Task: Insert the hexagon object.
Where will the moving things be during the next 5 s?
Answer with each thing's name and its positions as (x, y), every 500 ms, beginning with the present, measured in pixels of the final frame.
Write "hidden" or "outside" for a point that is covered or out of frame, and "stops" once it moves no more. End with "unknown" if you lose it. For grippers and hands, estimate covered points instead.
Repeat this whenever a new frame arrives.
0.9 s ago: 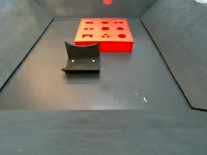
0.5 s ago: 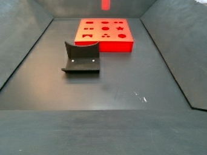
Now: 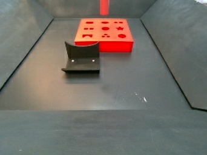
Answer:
red hexagonal peg: (104, 7) (107, 9) (116, 12) (126, 13) (126, 14) (125, 15) (123, 16) (124, 17) stops

